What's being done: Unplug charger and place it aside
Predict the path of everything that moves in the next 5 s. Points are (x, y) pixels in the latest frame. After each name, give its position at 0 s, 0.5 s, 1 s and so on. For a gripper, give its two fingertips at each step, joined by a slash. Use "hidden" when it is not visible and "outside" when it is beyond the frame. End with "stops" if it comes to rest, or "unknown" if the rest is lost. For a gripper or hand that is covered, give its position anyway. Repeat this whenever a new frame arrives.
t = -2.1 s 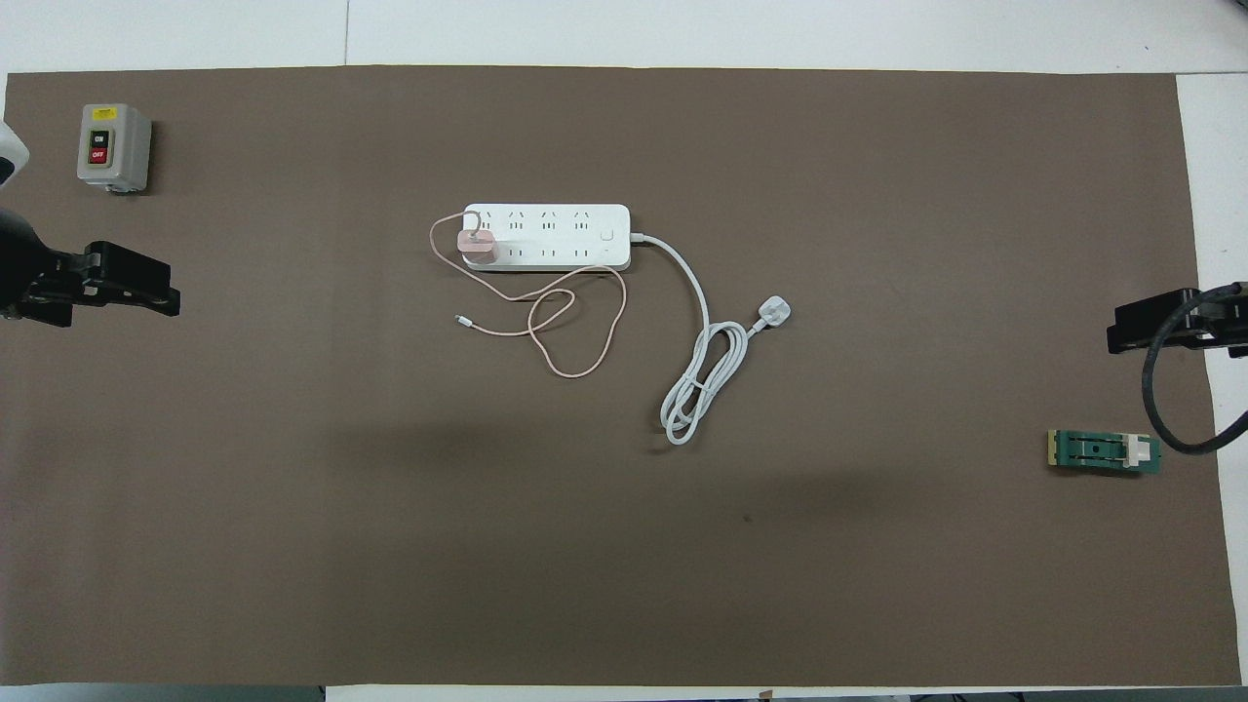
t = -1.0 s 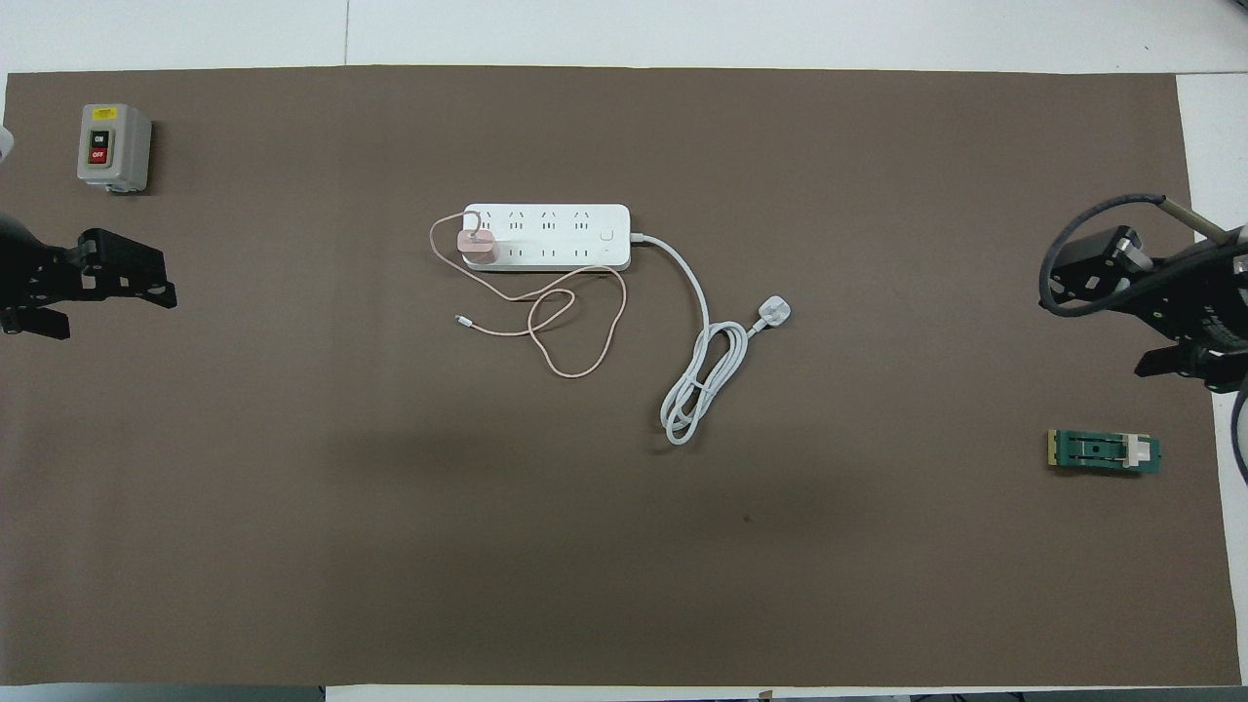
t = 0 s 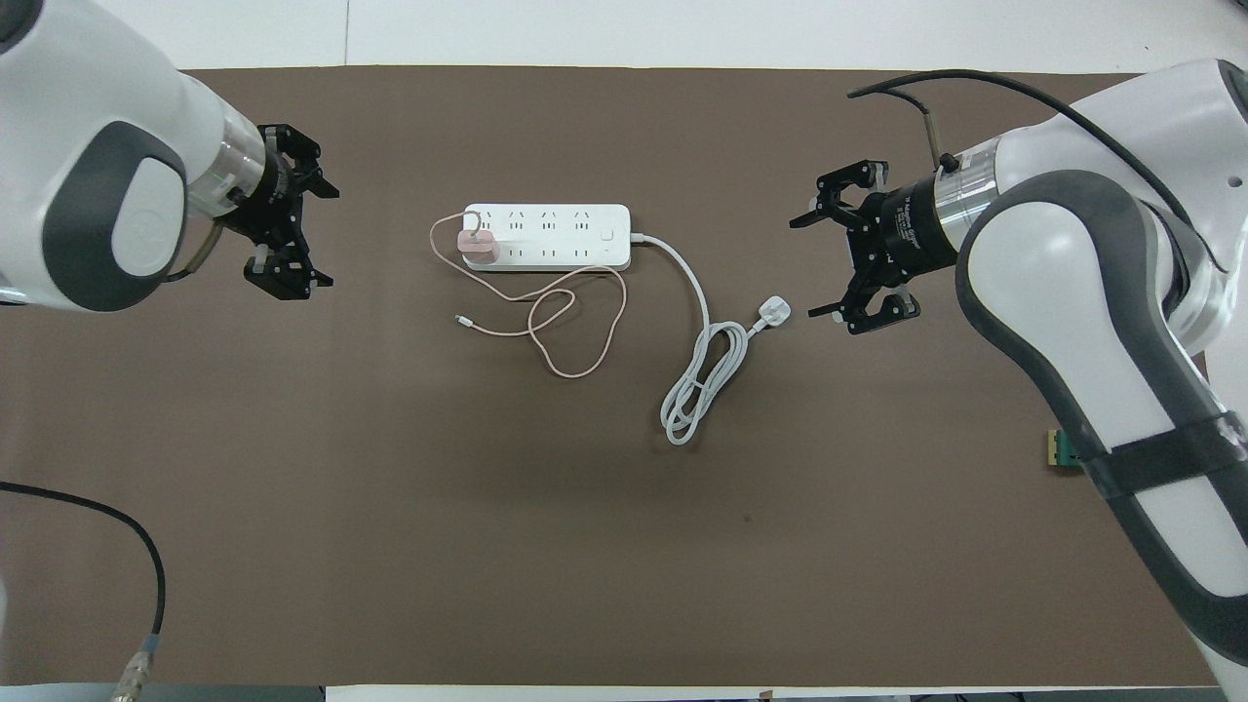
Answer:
robot's left gripper: (327, 197)/(322, 278) (418, 188)/(435, 257) (445, 187)/(463, 253) (463, 200)/(482, 265) (474, 215)/(491, 278) (472, 214)/(489, 277) (471, 211)/(489, 274) (471, 210)/(489, 273) (475, 220)/(488, 267) (483, 237)/(489, 261) (483, 237)/(488, 261)
robot's right gripper: (815, 308)/(797, 227) (730, 274)/(721, 203) (651, 271)/(651, 203) (633, 271)/(634, 207) (609, 283)/(609, 220) (606, 269)/(606, 206) stops

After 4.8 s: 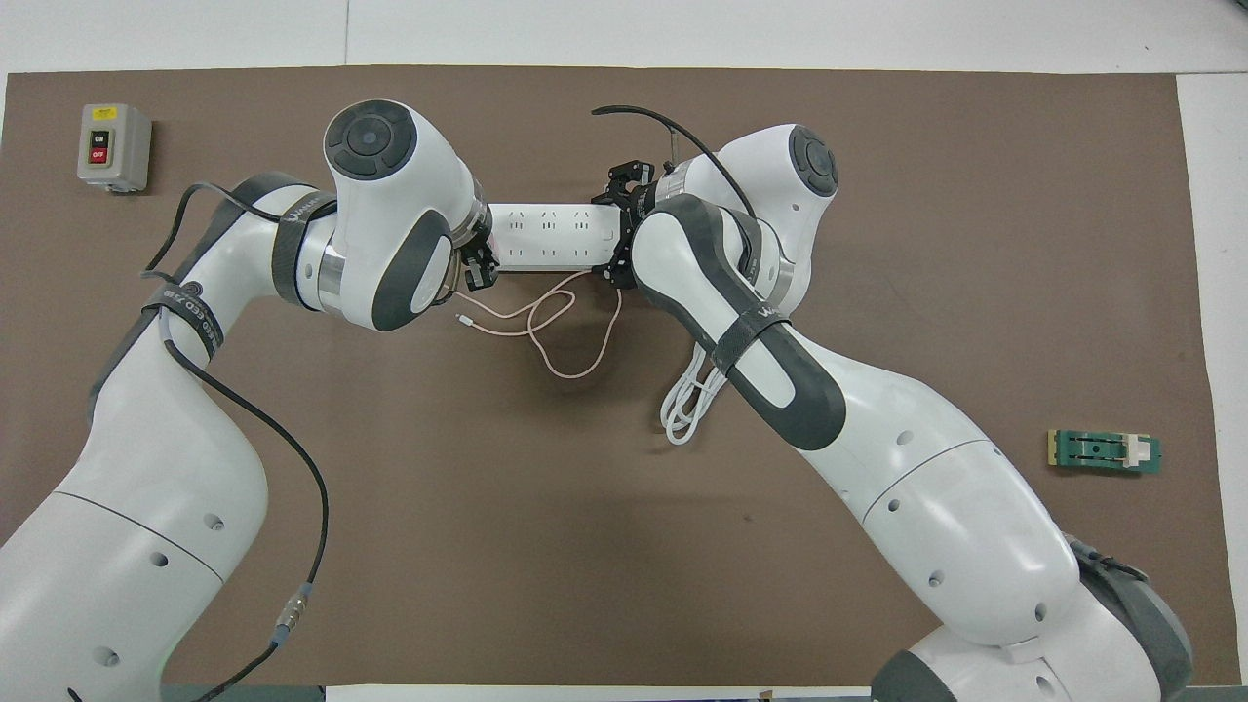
robot's left gripper: (483, 237)/(489, 261) (480, 237)/(485, 260) (440, 211)/(445, 232) (431, 224)/(432, 224) (435, 228)/(435, 228) (437, 254)/(437, 255) (434, 209)/(433, 240) (446, 201)/(459, 270) (473, 212)/(483, 279) (478, 238)/(481, 263) (478, 239)/(480, 262)

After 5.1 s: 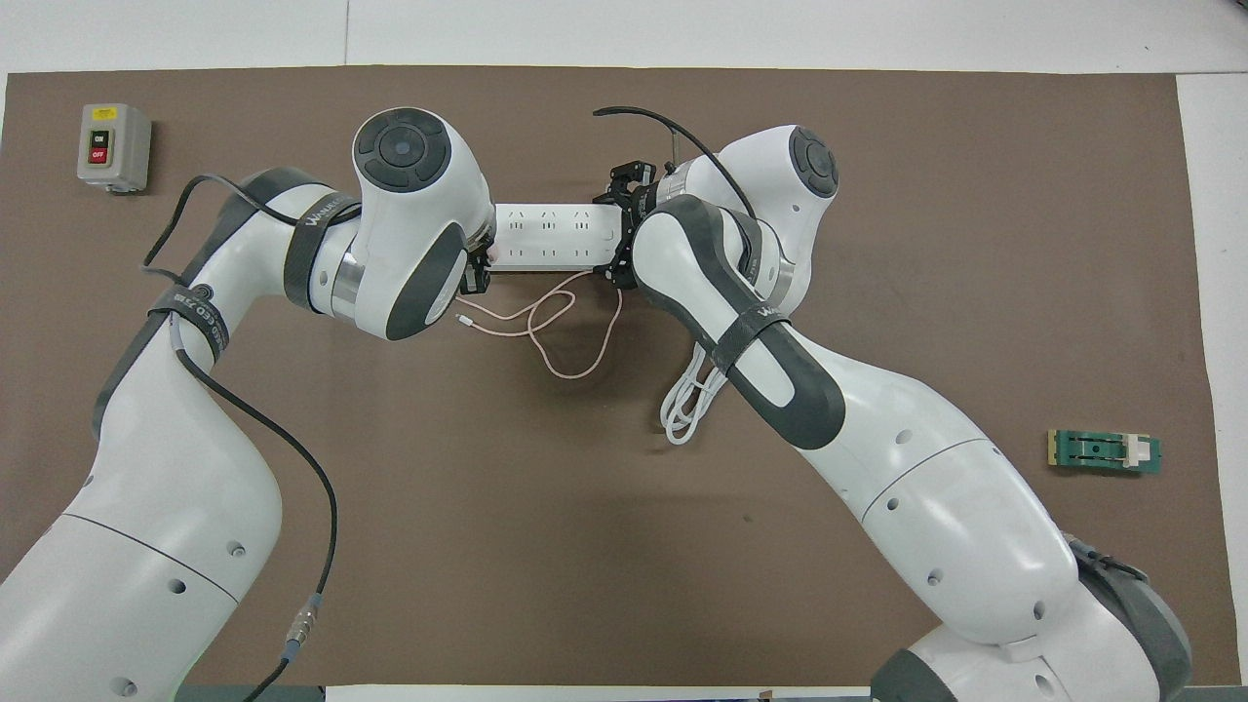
pink charger with cable: hidden (475, 243) (417, 239) (283, 257) (136, 302) (221, 352) (254, 327) stops
robot's left gripper: (478, 239)/(480, 262) (476, 237)/(478, 260) (418, 225)/(419, 250) (290, 243)/(282, 269) (150, 297)/(130, 320) (213, 337)/(188, 359) (209, 306)/(136, 345) (187, 315)/(93, 347) (196, 312)/(99, 338) (182, 292)/(82, 317) (167, 294)/(66, 308)
robot's right gripper: (600, 267)/(599, 204) (600, 267)/(600, 205) (600, 267)/(600, 205) (600, 265)/(599, 202) (631, 240)/(631, 172) (695, 233)/(685, 159) (838, 240)/(788, 168) (999, 262)/(907, 217) (1121, 296)/(1015, 281) (1149, 335)/(1042, 323) (1192, 332)/(1084, 321)

